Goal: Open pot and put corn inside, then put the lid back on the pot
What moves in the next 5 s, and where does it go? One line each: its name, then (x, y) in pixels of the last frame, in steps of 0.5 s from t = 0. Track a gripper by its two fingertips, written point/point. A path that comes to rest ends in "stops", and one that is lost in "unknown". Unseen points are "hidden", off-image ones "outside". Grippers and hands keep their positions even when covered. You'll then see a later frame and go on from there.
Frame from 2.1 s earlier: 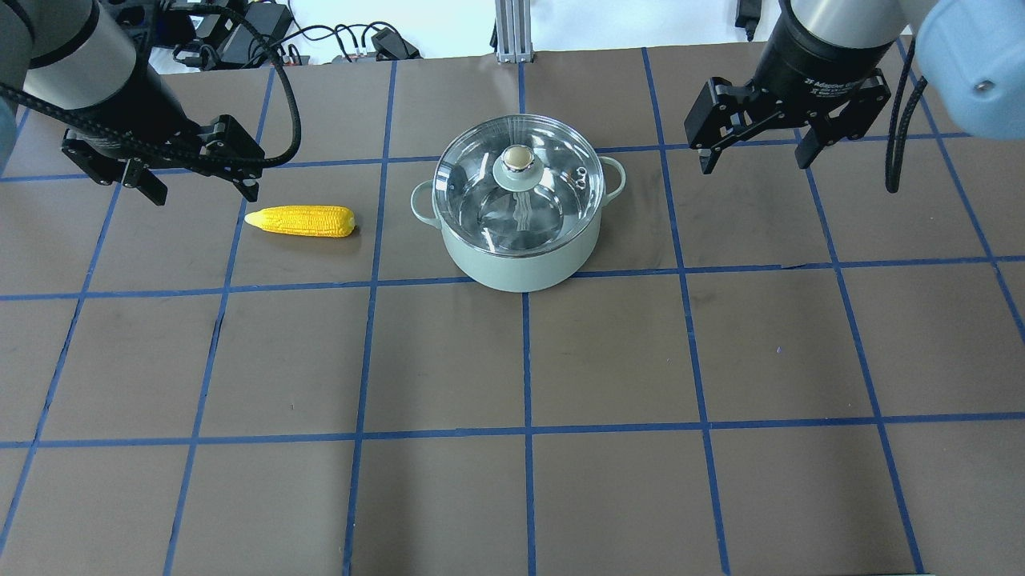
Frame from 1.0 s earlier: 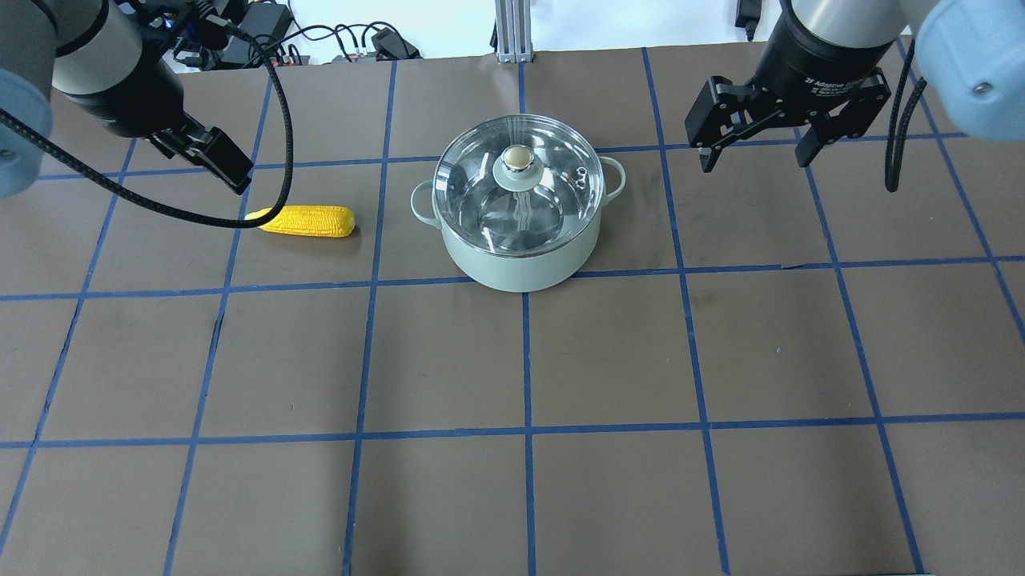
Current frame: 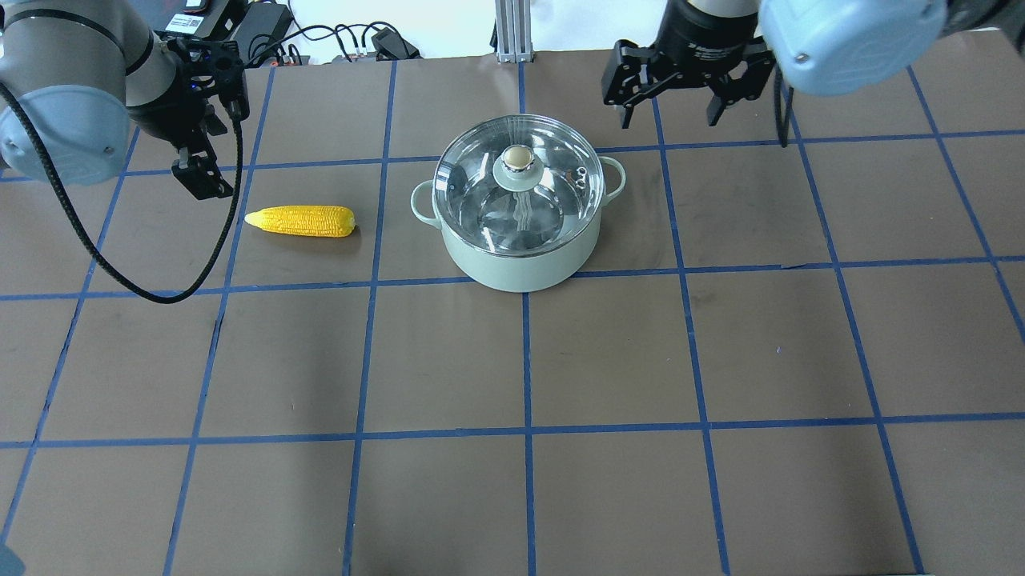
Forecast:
yellow corn cob: (303, 221) (303, 221) (303, 221) (303, 221) (303, 221) (303, 221) (297, 217) (280, 197) (280, 141) (372, 135) (463, 147)
glass pot lid: (519, 184) (519, 184) (519, 184) (519, 184) (519, 184) (518, 184) (517, 179) (537, 167) (639, 163) (733, 196) (744, 210)
robot's left gripper: (221, 136)/(228, 193) (248, 156)/(246, 209) (269, 170)/(261, 219) (278, 180)/(271, 227) (288, 196)/(280, 241) (294, 201)/(288, 245) (299, 212)/(294, 241) (272, 188)/(269, 210) (273, 127)/(272, 148) (363, 130)/(366, 151) (449, 150)/(455, 170)
robot's right gripper: (630, 123)/(710, 121) (521, 127)/(594, 133) (495, 140)/(559, 145) (497, 151)/(556, 155) (489, 156)/(547, 160) (491, 160)/(539, 163) (497, 159)/(531, 160) (512, 136)/(549, 136) (618, 125)/(663, 125) (712, 164)/(761, 161) (718, 173)/(767, 170)

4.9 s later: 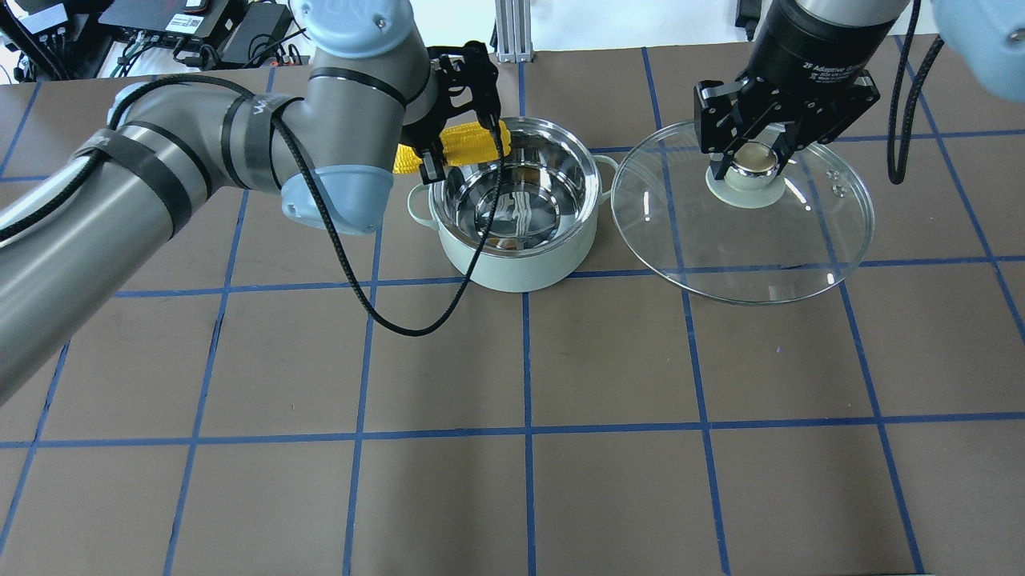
yellow corn cob: (450, 147) (502, 148) (516, 159) (521, 168) (520, 188) (525, 210) stops
glass pot lid: (743, 210) (745, 210) (745, 210) (746, 211) (746, 211) (745, 210) (743, 208) (728, 189) (603, 174) (530, 177) (517, 173)
robot's left gripper: (433, 143)/(438, 164) (482, 143)/(487, 163) (494, 153)/(499, 173) (506, 167)/(512, 186) (500, 144)/(516, 192) (471, 102)/(503, 158) (339, 85)/(389, 123) (298, 93)/(362, 106) (268, 113)/(338, 117) (253, 155)/(325, 151) (249, 168)/(321, 164)
robot's right gripper: (718, 173)/(767, 170) (719, 172)/(768, 169) (719, 174)/(768, 170) (720, 174)/(769, 171) (721, 175)/(770, 172) (721, 173)/(769, 170) (720, 172)/(769, 169) (708, 157)/(756, 155) (583, 145)/(624, 144) (514, 152)/(550, 153) (501, 146)/(535, 148)

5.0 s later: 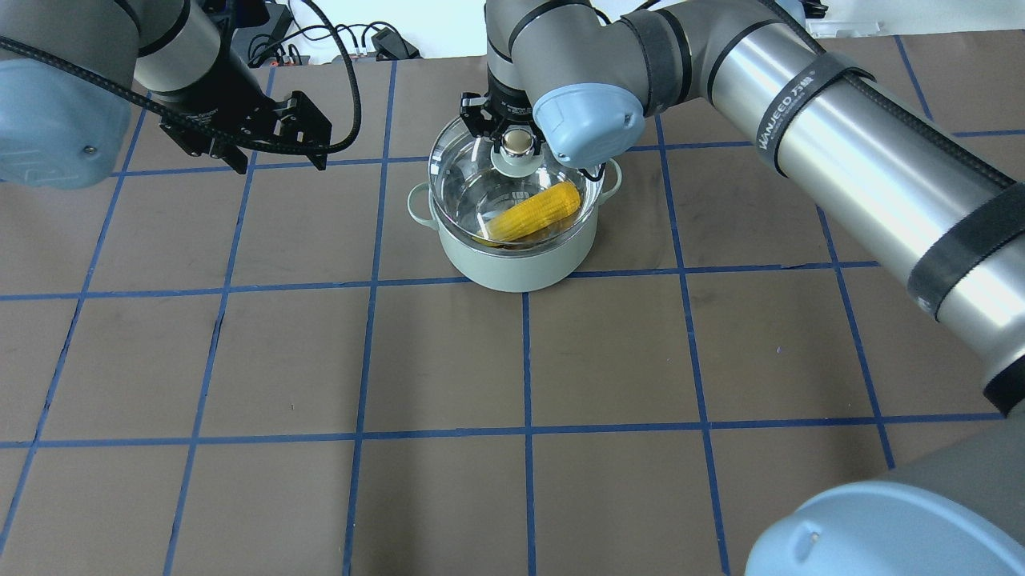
robot's left gripper: (249, 168)/(321, 164) (229, 178)/(302, 171) (226, 179)/(298, 170) (217, 187)/(292, 178) (216, 190)/(291, 182) (216, 191)/(291, 182) (217, 193)/(292, 185) (218, 195)/(294, 186) (218, 195)/(293, 187) (201, 198)/(278, 194) (199, 199)/(276, 195)
robot's right gripper: (501, 146)/(535, 148) (500, 155)/(534, 157) (501, 159)/(535, 161) (501, 160)/(535, 162) (500, 158)/(533, 159) (499, 159)/(533, 161) (495, 157)/(530, 159) (478, 143)/(542, 147) (485, 153)/(539, 156) (501, 155)/(534, 156) (507, 153)/(540, 154)

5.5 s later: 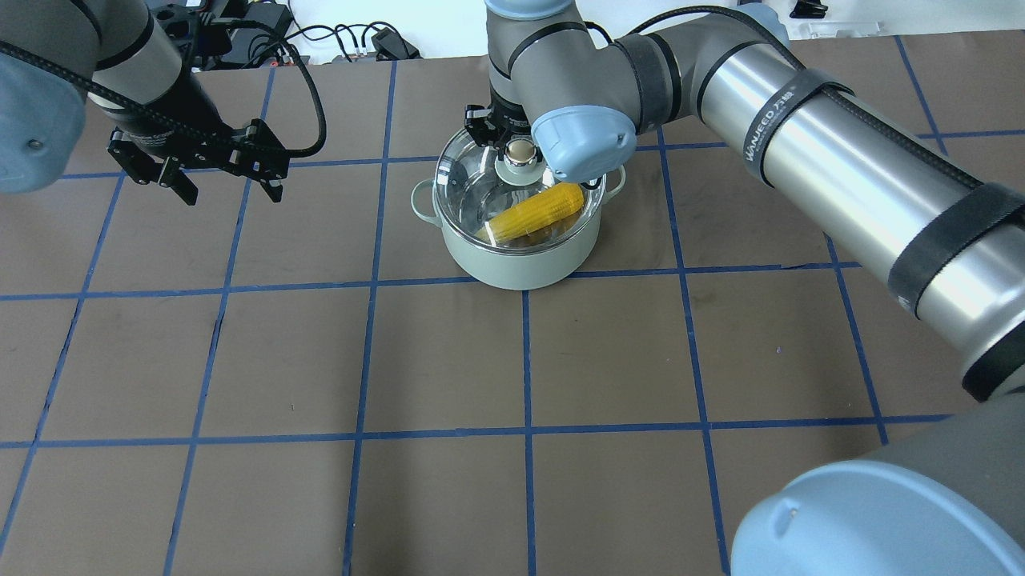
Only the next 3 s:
robot's right gripper: (505, 154)/(538, 155) (504, 155)/(537, 157) (504, 157)/(537, 158) (502, 159)/(538, 160) (490, 145)/(554, 147) (587, 149)/(665, 145) (719, 178)/(809, 169)

